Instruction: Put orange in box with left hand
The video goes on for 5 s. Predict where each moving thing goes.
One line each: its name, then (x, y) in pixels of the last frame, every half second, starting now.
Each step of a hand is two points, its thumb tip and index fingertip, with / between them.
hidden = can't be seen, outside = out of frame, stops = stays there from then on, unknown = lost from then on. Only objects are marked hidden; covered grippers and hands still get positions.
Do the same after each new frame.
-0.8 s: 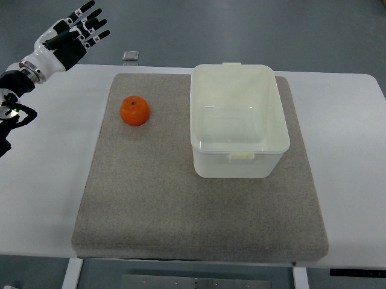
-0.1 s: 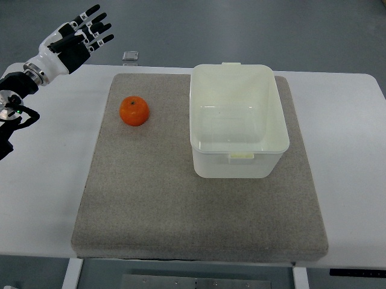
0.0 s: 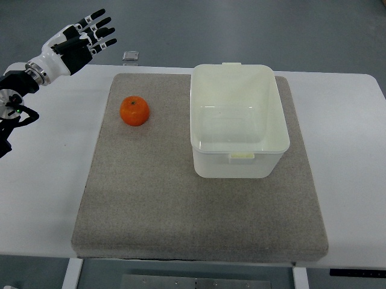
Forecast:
orange: (134, 111) (134, 111) (134, 111) (134, 111) (134, 110) (137, 92) (157, 64) (193, 69) (219, 93) (233, 117) (218, 126)
left robot hand: (88, 42)/(104, 11) (123, 90)/(127, 54) (129, 110)/(144, 71) (133, 125)/(153, 86) (131, 125)/(150, 95) (133, 108)/(151, 82) (152, 82)/(174, 55) (184, 89)/(213, 61) (208, 111)/(238, 87) (220, 132)/(252, 112) (229, 121)/(267, 85)

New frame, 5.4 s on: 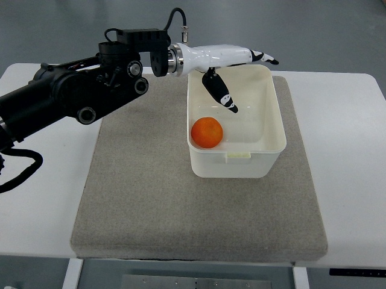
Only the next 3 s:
left robot hand: (236, 111)/(278, 63) (184, 91)/(220, 51) (132, 70)/(163, 39) (96, 56)/(123, 31) (75, 48)/(101, 26) (70, 49)/(94, 28) (68, 49)/(93, 27)

